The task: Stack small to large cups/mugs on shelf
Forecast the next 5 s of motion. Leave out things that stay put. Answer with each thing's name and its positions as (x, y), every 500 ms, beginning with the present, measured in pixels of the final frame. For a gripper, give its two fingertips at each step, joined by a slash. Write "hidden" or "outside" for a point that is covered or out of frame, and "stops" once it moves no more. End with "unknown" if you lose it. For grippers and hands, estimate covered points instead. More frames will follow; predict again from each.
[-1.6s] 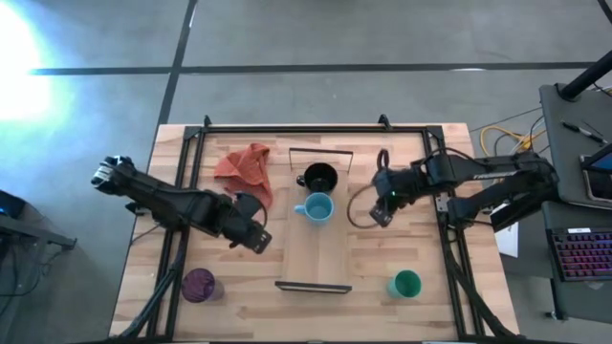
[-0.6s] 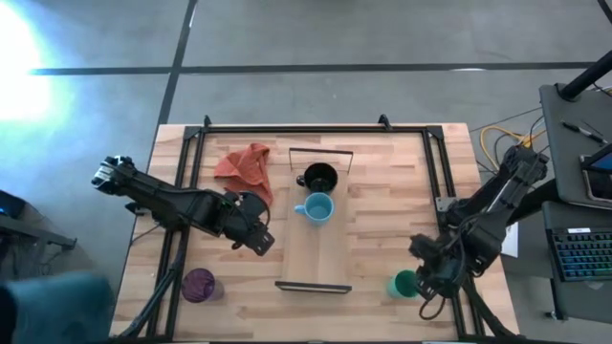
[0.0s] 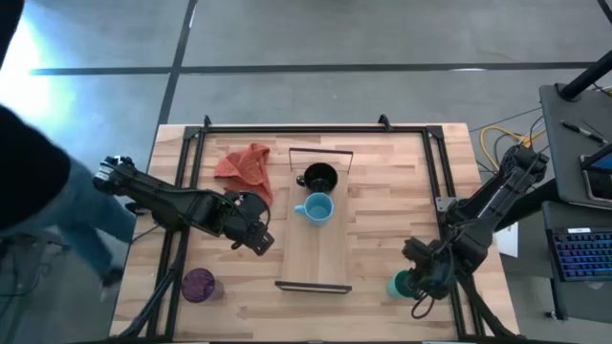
green plastic cup: (404, 285) (383, 264) (357, 244) (324, 232) (318, 232) stops
robot's left gripper: (263, 219)/(270, 226) (261, 219)/(266, 224) (254, 211)/(257, 214) (245, 202)/(247, 204) (236, 200)/(238, 202) (230, 195)/(233, 198) (226, 194)/(229, 197) (223, 196)/(225, 200) (209, 234)/(209, 238) (198, 267)/(197, 271) (204, 272)/(203, 277)
robot's right gripper: (407, 280)/(411, 275) (396, 263)/(396, 263) (369, 227)/(369, 227) (329, 221)/(329, 221) (321, 223)/(322, 222) (321, 227)/(325, 224) (328, 228)/(332, 225) (321, 225)/(328, 219) (327, 205)/(336, 196) (330, 201)/(338, 191) (329, 190)/(337, 180)

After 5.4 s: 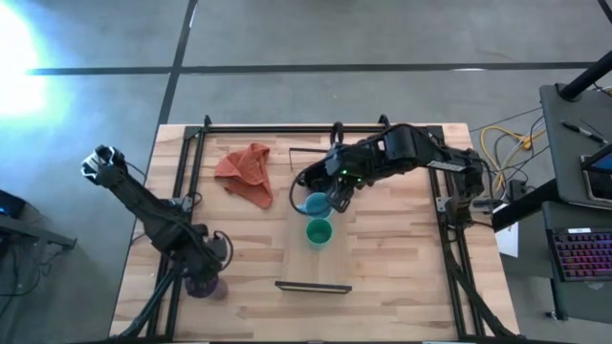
purple patterned tumbler: (205, 284) (235, 276) (266, 267) (296, 259) (305, 265) (307, 268) (307, 268) (310, 268) (312, 267) (314, 268) (317, 268)
robot's left gripper: (210, 274)/(210, 274) (229, 222)/(229, 223) (265, 223)/(265, 223) (292, 245)/(292, 245) (301, 252)/(301, 252) (303, 257)/(303, 257) (305, 255)/(306, 255) (304, 253)/(307, 258) (307, 254)/(310, 259) (313, 254)/(315, 257) (313, 253)/(315, 256)
robot's right gripper: (333, 187)/(339, 177) (358, 184)/(366, 175) (389, 199)/(398, 191) (389, 211)/(396, 203) (367, 237)/(373, 228) (350, 269)/(351, 267) (331, 273)/(331, 273) (332, 272)/(332, 272) (332, 272)/(332, 272) (335, 272)/(335, 272) (337, 272)/(337, 272)

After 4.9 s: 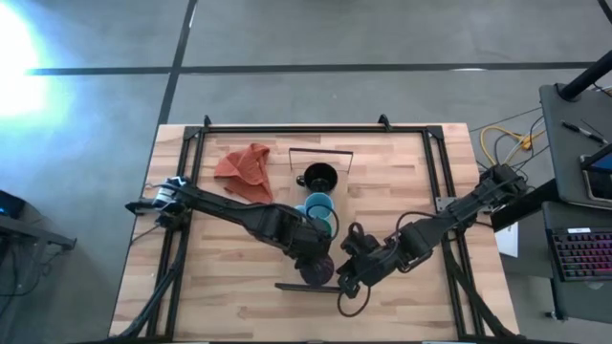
robot's left gripper: (315, 253)/(316, 257) (314, 250)/(318, 257) (310, 243)/(314, 252) (301, 231)/(297, 244) (285, 206)/(280, 217) (257, 178)/(255, 185) (254, 191)/(254, 196) (243, 197)/(243, 202) (237, 209)/(237, 213) stops
robot's right gripper: (337, 272)/(337, 272) (340, 267)/(340, 267) (348, 259)/(348, 259) (385, 228)/(385, 228) (368, 246)/(368, 246) (394, 191)/(394, 191) (394, 180)/(394, 180) (387, 185)/(387, 185) (386, 192)/(386, 192) stops

